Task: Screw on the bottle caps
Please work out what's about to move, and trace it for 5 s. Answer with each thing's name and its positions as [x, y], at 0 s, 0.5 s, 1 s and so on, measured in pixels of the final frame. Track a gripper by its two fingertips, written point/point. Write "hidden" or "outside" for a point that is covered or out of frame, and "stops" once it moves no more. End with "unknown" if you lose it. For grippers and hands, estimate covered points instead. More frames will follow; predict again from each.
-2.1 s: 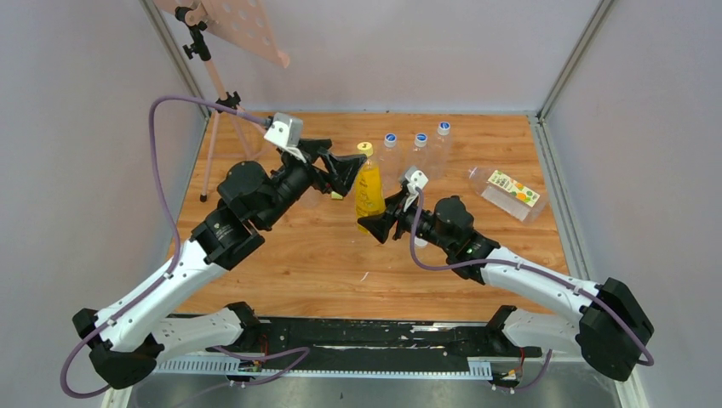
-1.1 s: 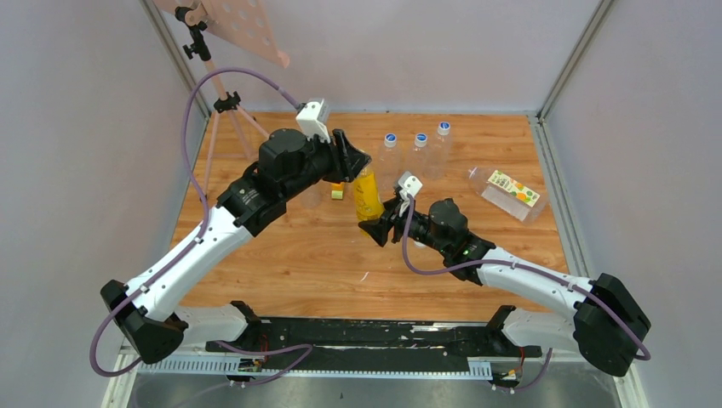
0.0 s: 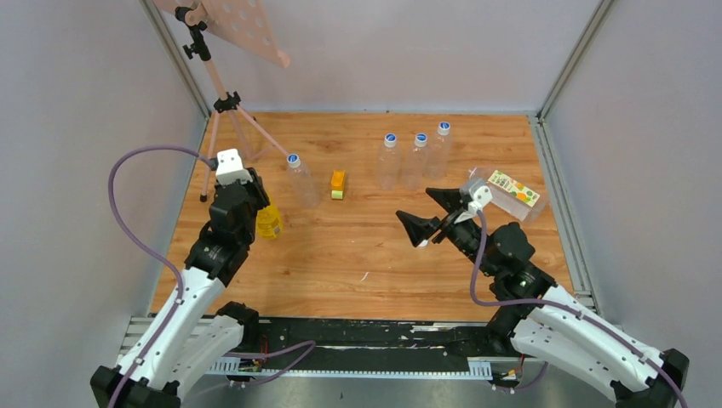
yellow bottle: [261, 211] [266, 202] [271, 193] stops
large clear labelled bottle: [509, 193] [509, 193] [509, 193] [509, 193] [509, 193] [509, 193] [509, 193] [509, 193] [508, 195] [496, 203] [485, 206]
robot's left gripper: [247, 180]/[258, 177] [250, 167]/[261, 165] [255, 168]/[266, 166] [256, 168]/[269, 165] [252, 179]/[273, 174] [238, 178]/[269, 170] [228, 183]/[264, 181] [243, 194]/[280, 203] [244, 196]/[280, 207] [248, 199]/[284, 212] [253, 200]/[287, 213]
robot's right gripper: [397, 212]/[424, 190] [417, 208]/[449, 189] [417, 209]/[449, 190] [416, 210]/[447, 190] [414, 211]/[445, 191] [411, 214]/[442, 192] [433, 166]/[472, 160] [503, 140]/[534, 154] [497, 168]/[522, 181] [472, 188]/[498, 200] [479, 187]/[511, 198]

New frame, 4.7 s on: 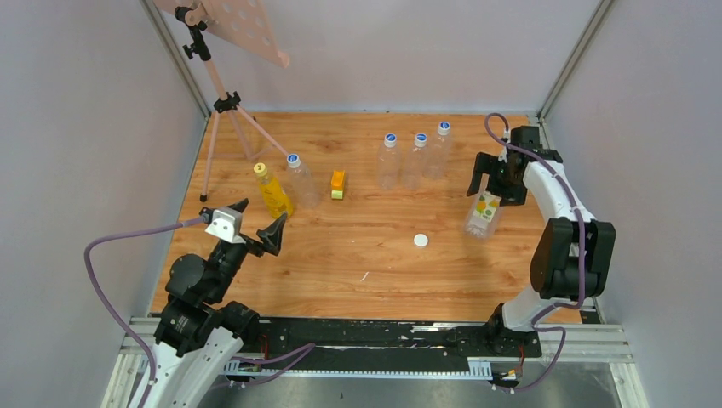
large clear labelled bottle: [486, 206] [484, 206] [484, 206] [477, 203] [453, 201] [438, 204] [433, 208] [432, 210] [431, 212] [419, 219] [423, 212]
robot's left gripper: [249, 199]/[284, 212] [255, 200]/[289, 214] [265, 203]/[297, 214] [299, 203]/[325, 216] [355, 198]/[380, 210] [400, 189]/[414, 208] [416, 192]/[422, 213] [429, 204]/[434, 222] [428, 210]/[434, 225] [399, 210]/[411, 230] [390, 213]/[397, 226]
robot's right gripper: [470, 193]/[501, 203] [481, 181]/[512, 195] [485, 189]/[507, 204] [477, 172]/[499, 188] [443, 179]/[458, 183] [430, 186]/[434, 179] [426, 189]/[426, 178] [423, 194]/[423, 182] [421, 198]/[422, 184] [415, 206]/[416, 195] [416, 197]/[419, 188]

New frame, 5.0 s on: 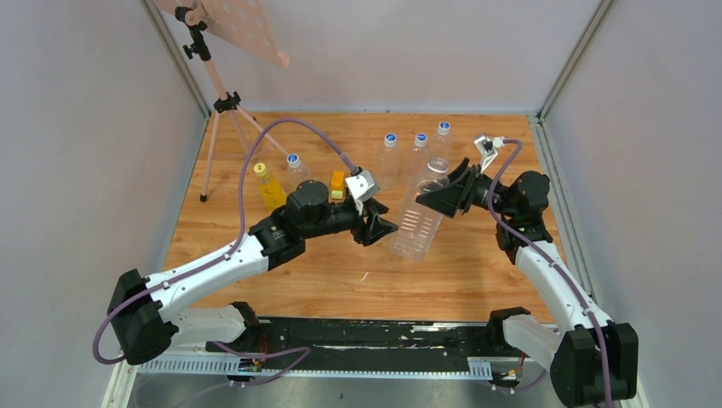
large clear labelled bottle: [423, 212] [417, 210] [403, 212] [399, 214] [386, 219] [368, 215] [343, 211] [330, 212] [332, 217] [336, 222] [345, 229]
white bottle cap: [421, 240] [421, 240] [421, 240] [421, 240] [421, 240] [421, 240] [421, 240] [421, 240] [421, 240] [421, 240] [410, 227]
robot's left gripper: [389, 210]/[399, 229] [386, 200]/[396, 226] [404, 203]/[409, 227] [404, 204]/[409, 227] [385, 208]/[394, 233] [362, 203]/[376, 229] [334, 205]/[352, 230] [318, 208]/[337, 232] [319, 213]/[338, 236] [320, 217]/[337, 241] [330, 223]/[343, 250]
robot's right gripper: [417, 197]/[419, 187] [416, 198]/[413, 182] [402, 203]/[396, 184] [398, 205]/[392, 186] [395, 208]/[394, 186] [404, 191]/[419, 181] [410, 210]/[436, 215] [410, 231]/[432, 234] [411, 239]/[430, 241] [414, 240]/[427, 242] [404, 224]/[416, 223]

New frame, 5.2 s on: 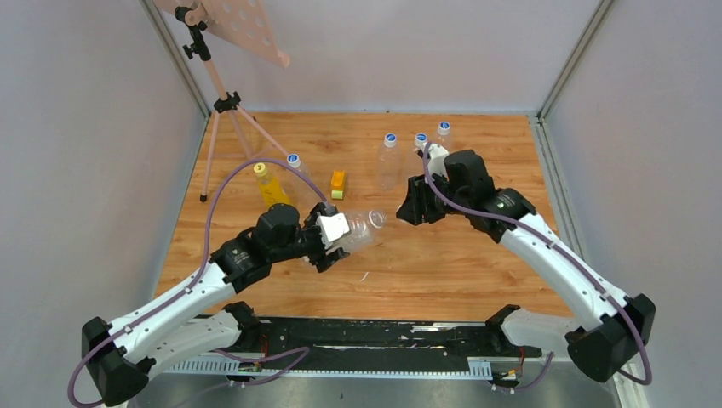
large clear labelled bottle: [350, 233] [358, 238] [354, 242] [351, 245] [348, 247] [345, 251] [344, 252] [345, 249] [346, 247] [347, 243] [357, 228]
white bottle cap: [403, 219] [401, 222] [398, 228] [395, 233] [392, 238] [389, 240] [389, 239] [386, 234] [384, 230] [382, 224] [385, 209]
robot's left gripper: [338, 225]/[349, 253] [353, 229]/[358, 259] [351, 236]/[354, 266] [349, 238]/[350, 268] [346, 236]/[347, 266] [348, 243]/[347, 272] [348, 245]/[348, 273] [350, 249]/[350, 276] [347, 245]/[349, 271] [347, 234]/[354, 261] [350, 216]/[363, 242]
robot's right gripper: [398, 214]/[409, 210] [398, 228]/[401, 213] [395, 239]/[394, 222] [394, 241]/[393, 225] [393, 246]/[390, 230] [391, 249]/[388, 233] [391, 249]/[388, 233] [388, 248]/[385, 232] [385, 242]/[382, 227] [381, 231]/[381, 218] [381, 210]/[389, 204]

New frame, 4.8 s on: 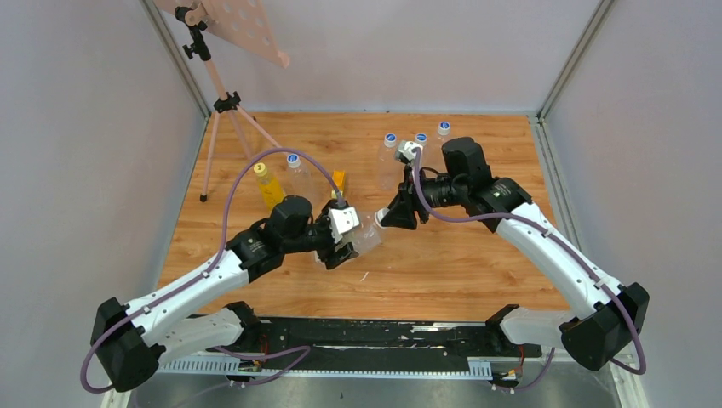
large clear labelled bottle: [352, 237] [362, 218] [368, 211] [365, 215] [371, 226] [378, 238] [378, 230] [378, 215] [380, 209] [377, 219] [379, 234]
white bottle cap: [382, 216] [388, 201] hidden [384, 184] [393, 197] [403, 208] [401, 199] [403, 190] hidden [402, 196] [408, 210]
robot's left gripper: [349, 226]/[359, 253] [352, 208]/[368, 232] [360, 199]/[380, 220] [354, 208]/[371, 228] [374, 219]/[379, 246] [377, 225]/[379, 251] [374, 219]/[379, 245] [365, 202]/[381, 226] [365, 198]/[383, 219] [363, 205]/[378, 229] [381, 228]/[386, 256]
robot's right gripper: [380, 222]/[384, 212] [384, 198]/[395, 198] [383, 193]/[405, 196] [399, 191]/[421, 172] [405, 217]/[409, 184] [401, 219]/[399, 193] [398, 211]/[398, 195] [397, 187]/[406, 184] [400, 181]/[416, 187] [406, 204]/[422, 183] [405, 222]/[412, 193]

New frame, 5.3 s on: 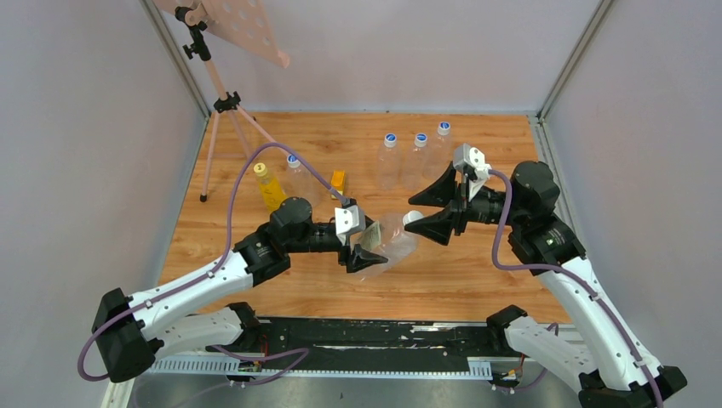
large clear labelled bottle: [382, 243] [382, 230] [390, 215] [387, 205] [387, 222] [389, 231] [388, 228] [383, 209] stops
white bottle cap: [413, 220] [408, 205] [419, 195] [415, 184] [414, 196] [418, 205] [415, 201] [408, 184] [404, 175] stops
robot's left gripper: [384, 231]/[387, 259] [381, 224]/[388, 251] [378, 201]/[394, 223] [373, 194]/[391, 215] [380, 212]/[390, 237] [386, 220]/[393, 247] [384, 216]/[393, 242] [369, 201]/[388, 221] [362, 197]/[385, 213] [374, 202]/[396, 219] [375, 205]/[397, 223]
robot's right gripper: [405, 225]/[408, 200] [400, 214]/[402, 200] [411, 180]/[421, 183] [421, 176]/[447, 173] [417, 211]/[433, 182] [409, 213]/[416, 191] [408, 206]/[412, 193] [400, 176]/[410, 176] [397, 179]/[419, 176] [389, 179]/[407, 177] [397, 180]/[407, 178]

